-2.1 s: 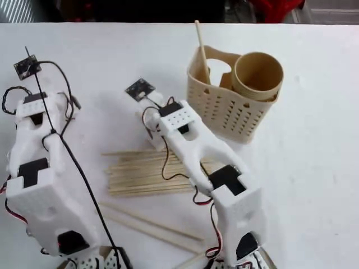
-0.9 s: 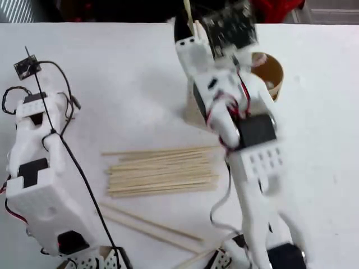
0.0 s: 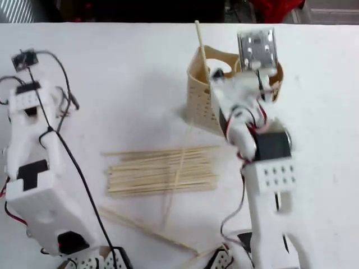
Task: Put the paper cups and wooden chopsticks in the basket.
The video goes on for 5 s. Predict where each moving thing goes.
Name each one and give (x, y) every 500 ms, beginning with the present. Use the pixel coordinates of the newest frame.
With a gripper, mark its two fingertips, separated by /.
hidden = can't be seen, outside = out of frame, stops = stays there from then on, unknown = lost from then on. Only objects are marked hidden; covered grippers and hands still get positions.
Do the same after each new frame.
wooden chopstick: (178, 175) (197, 183) (196, 183) (195, 184) (192, 160) (189, 127) (208, 61) (212, 48) (212, 49) (211, 57) (207, 67)
left gripper: (68, 115)/(78, 108) (94, 109)/(98, 101) (102, 132)/(107, 125) (62, 134)/(67, 127) (47, 131)/(52, 125) (46, 132)/(51, 126) (46, 132)/(51, 126) (47, 133)/(52, 127) (48, 134)/(53, 129) (48, 134)/(53, 129) (55, 136)/(59, 130)
right gripper: (218, 69)/(238, 67) (225, 137)/(241, 132) (200, 167)/(216, 160) (190, 180)/(202, 175) (190, 164)/(199, 161) (189, 139)/(196, 136) (199, 29)/(208, 28) (205, 20)/(214, 19) (208, 37)/(216, 36) (208, 45)/(219, 43) (210, 55)/(231, 50)

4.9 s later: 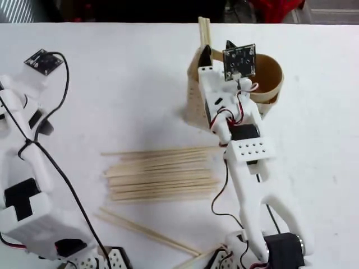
wooden chopstick: (153, 152) (153, 152) (153, 152) (153, 152) (151, 152) (143, 152) (133, 150) (124, 146) (117, 143) (119, 141) (121, 140)
left gripper: (48, 134)/(53, 129) (83, 141)/(86, 134) (119, 147)/(119, 139) (142, 153)/(139, 143) (143, 155)/(140, 147) (141, 154)/(139, 150) (134, 152)/(133, 148) (125, 149)/(122, 145) (118, 147)/(116, 142) (126, 147)/(122, 137) (134, 146)/(128, 132)
right gripper: (207, 45)/(228, 41) (224, 91)/(242, 86) (240, 136)/(256, 132) (246, 175)/(260, 170) (242, 188)/(254, 183) stops

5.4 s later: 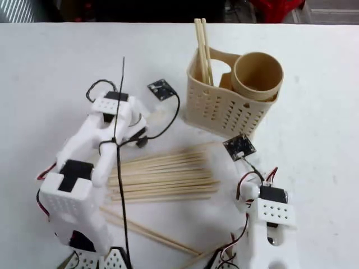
wooden chopstick: (122, 138) (120, 133) (108, 122) (119, 89) (182, 59) (217, 62) (221, 70) (224, 76) stops
wooden chopstick: (171, 152) (171, 152) (171, 152) (171, 152) (171, 152) (171, 152) (171, 152) (171, 152) (171, 152) (171, 152) (174, 144)
left gripper: (141, 146)/(133, 128) (133, 138)/(128, 127) (121, 117)/(118, 111) (139, 66)/(134, 63) (201, 25)/(194, 22) (209, 26)/(202, 21) (155, 26)/(144, 21) (88, 48)/(79, 40) (77, 122)/(77, 111) stops
right gripper: (241, 191)/(253, 185) (241, 191)/(253, 185) (241, 191)/(253, 185) (241, 191)/(253, 185) (241, 191)/(253, 185) (241, 190)/(253, 185) (241, 190)/(253, 185) (240, 188)/(252, 183) (201, 171)/(210, 160) (166, 159)/(169, 146) (166, 146)/(170, 136)

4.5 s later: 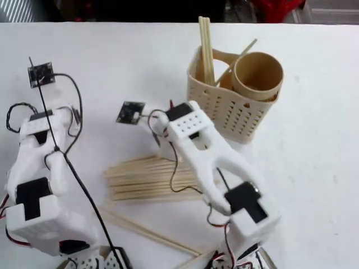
wooden chopstick: (171, 152) (174, 144) (177, 136) (167, 106) (200, 49) (209, 50) (208, 62) (201, 64) stops
left gripper: (79, 123)/(79, 112) (79, 123)/(79, 112) (79, 123)/(79, 112) (79, 123)/(79, 112) (79, 123)/(79, 112) (79, 123)/(79, 112) (81, 123)/(81, 112) (106, 124)/(107, 114) (126, 144)/(126, 133) (141, 163)/(138, 152) (141, 165)/(138, 153)
right gripper: (166, 159)/(169, 146) (166, 146)/(170, 136) (167, 134)/(171, 127) (159, 101)/(165, 97) (191, 24)/(200, 21) (205, 35)/(215, 33) (217, 88)/(232, 85) (222, 157)/(235, 151) (222, 180)/(234, 174) (222, 189)/(233, 183) (222, 190)/(233, 183)

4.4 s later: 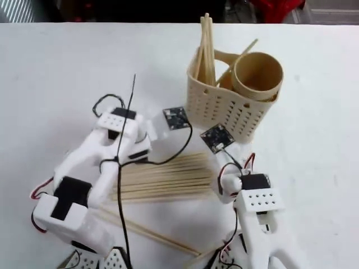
wooden chopstick: (157, 160) (156, 159) (155, 158) (153, 151) (141, 150) (126, 146) (123, 141) (117, 136) (84, 104) (182, 53) (205, 48)
wooden chopstick: (158, 163) (157, 162) (157, 161) (156, 155) (155, 152) stops
wooden chopstick: (156, 168) (155, 167) (154, 166) (147, 158) (140, 159) stops
left gripper: (141, 163)/(139, 151) (141, 164)/(138, 152) (141, 166)/(138, 153) (138, 165)/(136, 154) (134, 160)/(132, 152) (132, 157)/(128, 144) (132, 148)/(128, 136) (126, 135)/(123, 129) (101, 89)/(98, 85) (203, 12)/(196, 9) (217, 13)/(210, 11)

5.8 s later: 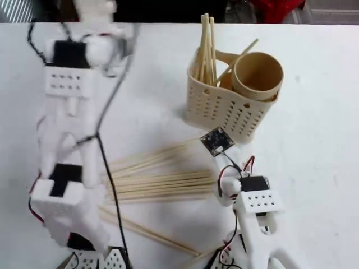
wooden chopstick: (155, 152) (155, 152) (156, 152) (164, 149) (164, 135) (158, 78) (196, 38) (203, 44) (201, 62) (200, 68) (199, 68)
left gripper: (127, 44)/(116, 36) (78, 114)/(81, 105) (75, 120)/(79, 113) (75, 120)/(79, 113) (75, 120)/(79, 113) (75, 120)/(79, 113) (75, 120)/(79, 113) (75, 120)/(79, 113) (75, 120)/(79, 113) (89, 122)/(94, 113) (113, 124)/(119, 115)
right gripper: (222, 191)/(233, 184) (191, 171)/(198, 161) (160, 159)/(163, 146) (157, 152)/(158, 146) (157, 136)/(160, 131) (152, 77)/(159, 73) (184, 18)/(193, 16) (202, 23)/(212, 21) (214, 43)/(225, 41) (220, 95)/(231, 92) (220, 169)/(231, 163)

